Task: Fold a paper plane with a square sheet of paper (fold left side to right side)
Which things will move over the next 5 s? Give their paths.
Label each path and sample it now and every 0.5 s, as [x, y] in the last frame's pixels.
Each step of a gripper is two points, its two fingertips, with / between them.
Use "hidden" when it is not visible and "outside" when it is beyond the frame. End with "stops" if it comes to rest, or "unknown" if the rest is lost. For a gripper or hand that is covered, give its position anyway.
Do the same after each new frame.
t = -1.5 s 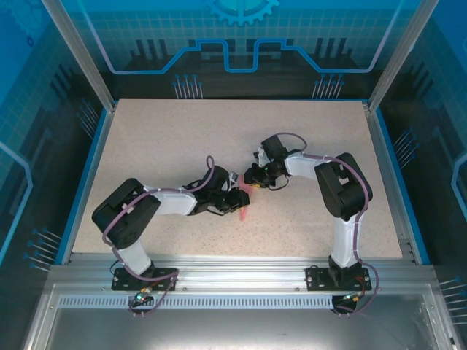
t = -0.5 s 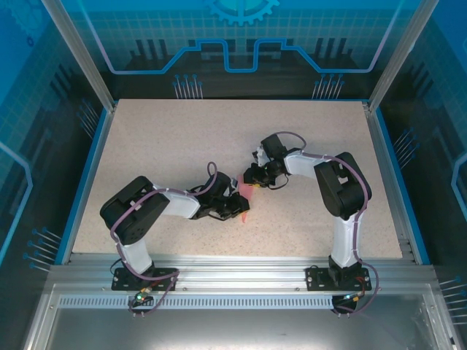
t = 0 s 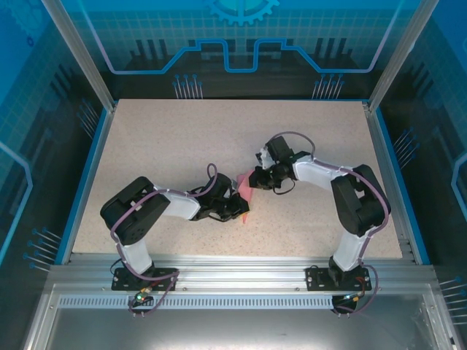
robot's left gripper: [247, 212]/[249, 211] [247, 212]/[248, 211] [247, 212]/[248, 211] [247, 211]/[248, 211] [247, 211]/[248, 211] [246, 218]/[247, 217] [244, 230]/[245, 230] [244, 206]/[246, 205] [245, 211]/[247, 210] stops
robot's right gripper: [250, 186]/[252, 186] [244, 199]/[246, 199] [244, 197]/[247, 197] [247, 182]/[249, 182] [248, 178]/[251, 179] [249, 178]/[251, 178] [249, 176]/[251, 177] [249, 175]/[251, 175] [249, 174]/[252, 174] [246, 187]/[248, 187] [244, 188]/[247, 189]

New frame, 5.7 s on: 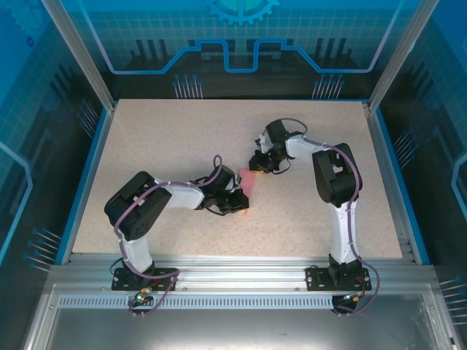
pink paper plane: [247, 186] [247, 185] [247, 185] [247, 185] [247, 185] [247, 185] [250, 186] [253, 188] [255, 189] [253, 179] [251, 162]
robot's left gripper: [247, 208]/[248, 208] [242, 205]/[248, 203] [198, 190]/[215, 186] [189, 196]/[207, 192] [184, 198]/[207, 193] [182, 200]/[207, 195] [184, 201]/[210, 196] [185, 198]/[211, 192] [184, 196]/[210, 191] [184, 196]/[209, 191] [180, 196]/[205, 190]
robot's right gripper: [251, 170]/[254, 171] [269, 147]/[277, 149] [242, 185]/[258, 182] [247, 189]/[258, 187] [238, 181]/[252, 178] [246, 186]/[250, 185] [257, 181]/[257, 181] [264, 183]/[274, 182] [258, 199]/[268, 197] [258, 199]/[261, 198] [253, 162]/[254, 162]

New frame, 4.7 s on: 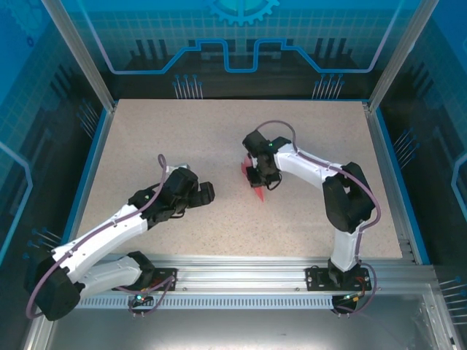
pink paper plane: [252, 175] [249, 153] stops
robot's left gripper: [182, 196]/[208, 190] [178, 198]/[204, 192] [177, 199]/[203, 194] [177, 199]/[203, 194] [168, 196]/[195, 190] [136, 175]/[164, 169] [133, 181]/[160, 174] [139, 180]/[166, 174] [153, 172]/[179, 172] [159, 167]/[185, 169] [155, 168]/[180, 169]
robot's right gripper: [256, 185]/[258, 185] [249, 155]/[250, 155] [251, 160]/[252, 160] [249, 163]/[254, 163] [251, 153]/[268, 151] [311, 164]/[338, 167] [307, 166]/[332, 165] [301, 164]/[325, 160] stops

